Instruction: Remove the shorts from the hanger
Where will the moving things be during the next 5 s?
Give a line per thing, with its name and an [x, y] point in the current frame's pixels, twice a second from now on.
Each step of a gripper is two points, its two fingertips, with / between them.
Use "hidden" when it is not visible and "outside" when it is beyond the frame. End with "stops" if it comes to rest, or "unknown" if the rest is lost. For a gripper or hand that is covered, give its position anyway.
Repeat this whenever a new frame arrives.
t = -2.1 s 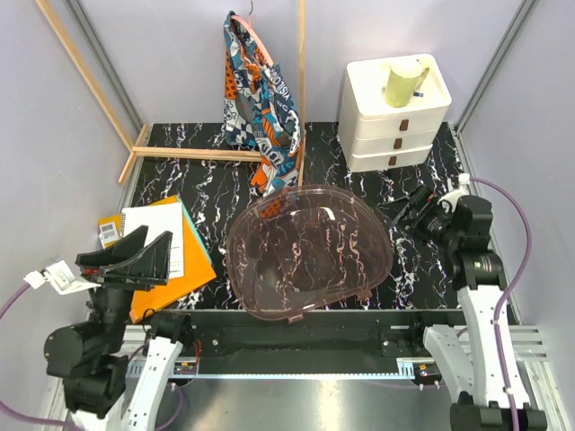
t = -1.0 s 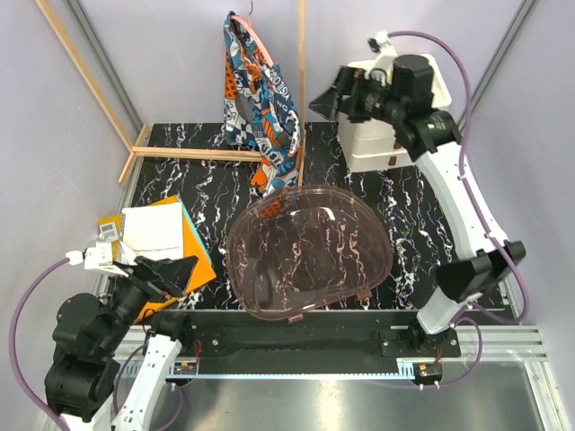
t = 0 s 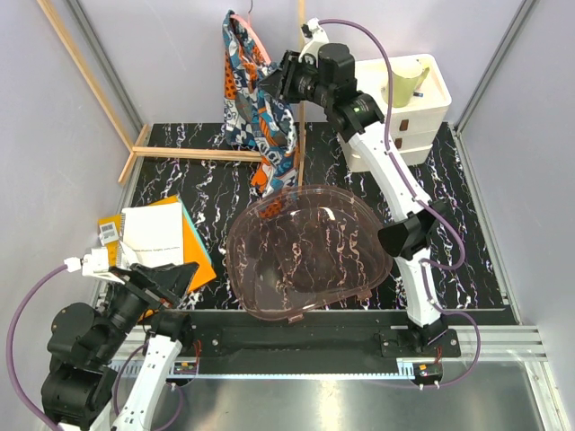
blue and orange patterned shorts: [261, 115] [233, 101] [207, 101] [204, 103] [199, 102] [205, 144] [203, 143] [212, 158] [216, 168] [218, 171] [220, 172]
pink clothes hanger: [253, 55] [230, 45] [215, 41] [211, 42] [203, 38] [205, 92] [195, 94] [200, 110] [202, 121] [202, 126] [200, 131]
robot's left gripper: [174, 264]/[195, 261] [171, 265]/[192, 263] [171, 264]/[192, 262] [172, 265]/[193, 263] [173, 265]/[193, 264] [171, 265]/[192, 263] [156, 232]/[177, 234] [162, 114]/[193, 116] [185, 87]/[205, 87] [200, 84]/[211, 85] [203, 87]/[203, 87]
robot's right gripper: [258, 85]/[266, 85] [243, 71]/[245, 72] [235, 65]/[235, 67] [235, 70]/[235, 72] [233, 69]/[233, 70] [234, 111]/[234, 113] [232, 111]/[233, 110] [247, 137]/[248, 136] [249, 145]/[250, 144] [250, 149]/[251, 147] [247, 139]/[259, 127]

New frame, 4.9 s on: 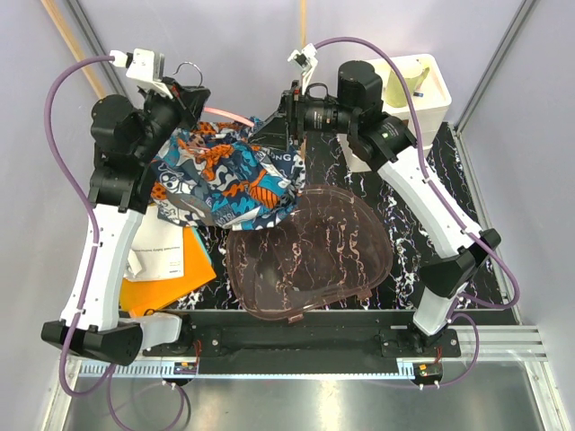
blue and orange patterned shorts: [221, 172] [216, 170] [216, 173] [222, 178] [218, 175] [215, 176] [213, 178] [220, 183] [226, 181] [237, 188] [258, 173]
pink clothes hanger: [200, 131] [198, 129] [198, 135] [199, 138] [192, 136] [188, 137] [191, 142] [208, 144] [200, 119] [208, 105] [199, 131]
robot's left gripper: [205, 88]/[205, 88] [198, 85]/[198, 85] [199, 91]/[199, 91] [200, 97]/[200, 97] [190, 93]/[190, 93] [188, 97]/[188, 97] [174, 103]/[174, 103] [154, 105]/[154, 105] [151, 99]/[151, 99] [150, 82]/[150, 82] [158, 91]/[158, 91]
robot's right gripper: [248, 141]/[257, 129] [247, 131]/[260, 123] [248, 129]/[249, 129] [252, 134]/[254, 134] [250, 130]/[254, 130] [248, 131]/[249, 132] [255, 131]/[255, 131] [285, 141]/[285, 141] [300, 150]/[300, 150] [289, 148]/[289, 148] [256, 108]/[256, 108]

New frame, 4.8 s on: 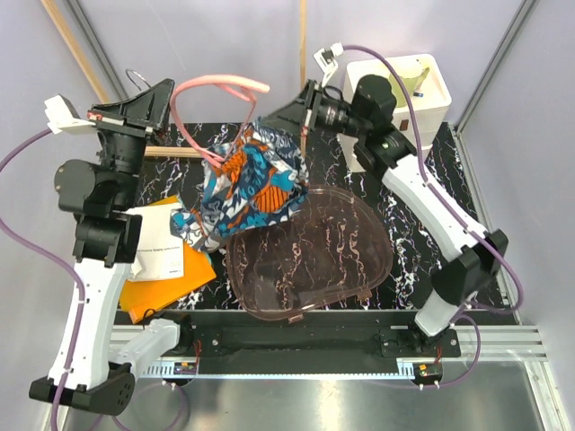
blue and orange patterned shorts: [247, 188] [282, 141] [330, 153] [335, 175] [331, 205] [319, 234] [314, 245] [314, 244] [314, 244] [314, 246] [312, 253]
pink clothes hanger: [212, 110] [169, 178] [175, 200] [180, 206] [187, 209] [198, 215] [215, 215] [219, 216] stops
robot's left gripper: [166, 79]/[166, 79] [98, 155]/[98, 155] [128, 172]/[128, 172] [128, 181]/[128, 181] [149, 180]/[149, 180] [162, 186]/[162, 186] [187, 179]/[187, 179] [188, 181]/[188, 181] [183, 186]/[183, 186] stops
robot's right gripper: [262, 122]/[262, 122] [277, 46]/[277, 46] [322, 40]/[322, 40] [345, 73]/[345, 73] [347, 93]/[347, 93] [287, 167]/[287, 167] [303, 237]/[303, 237] [307, 230]/[329, 230] [285, 189]/[310, 188] [278, 213]/[302, 208] [296, 233]/[296, 233]

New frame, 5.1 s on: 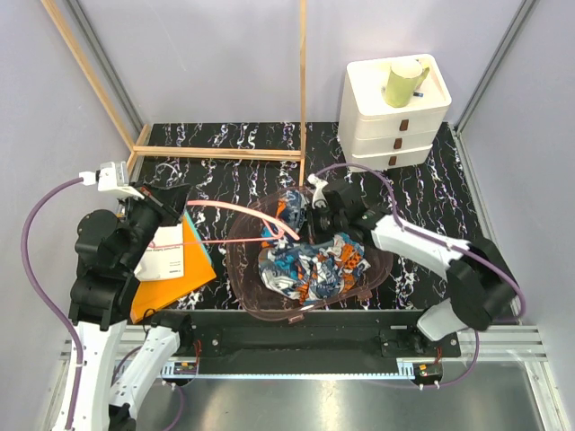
pink clothes hanger: [219, 219] [231, 215] [234, 224] [234, 228] [238, 226] [237, 226] [237, 217] [228, 128] [244, 61] [258, 51] [262, 54]
robot's left gripper: [188, 184]/[188, 184] [207, 177]/[207, 177] [218, 180]/[218, 180] [226, 179]/[226, 179] [228, 175]/[228, 175] [224, 174]/[226, 175] [176, 172]/[200, 176] [159, 194]/[187, 197] stops
robot's right gripper: [297, 241]/[297, 241] [297, 249]/[321, 244] [291, 225]/[311, 219] [261, 253]/[268, 248] [251, 257]/[256, 254] [253, 249]/[254, 249] [250, 240]/[251, 240] [240, 164]/[241, 164] [249, 95]/[250, 95] [262, 83]/[263, 84] [268, 79]/[269, 80]

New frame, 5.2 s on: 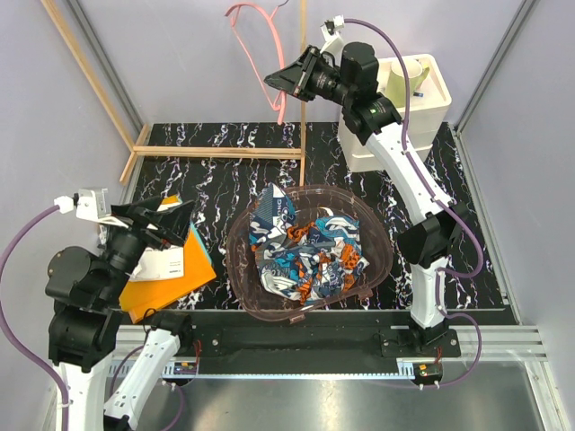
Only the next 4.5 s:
pink clothes hanger: [262, 55] [272, 58] [290, 62] [301, 66] [298, 70] [293, 69] [291, 67] stops
robot's left gripper: [162, 197]/[192, 199] [172, 195]/[201, 198] [191, 196]/[216, 199] [201, 196]/[224, 199] [200, 197]/[222, 201] [200, 198]/[222, 201] [200, 198]/[222, 201] [202, 197]/[223, 201] [246, 211]/[264, 218] [260, 237]/[277, 251]
robot's right gripper: [268, 80]/[269, 81] [269, 90]/[275, 93] [275, 107]/[301, 111] [283, 98]/[310, 99] [281, 92]/[308, 94] [281, 96]/[308, 97] [268, 106]/[287, 108] [268, 121]/[292, 123] [301, 192]/[326, 192] [352, 240]/[372, 240]

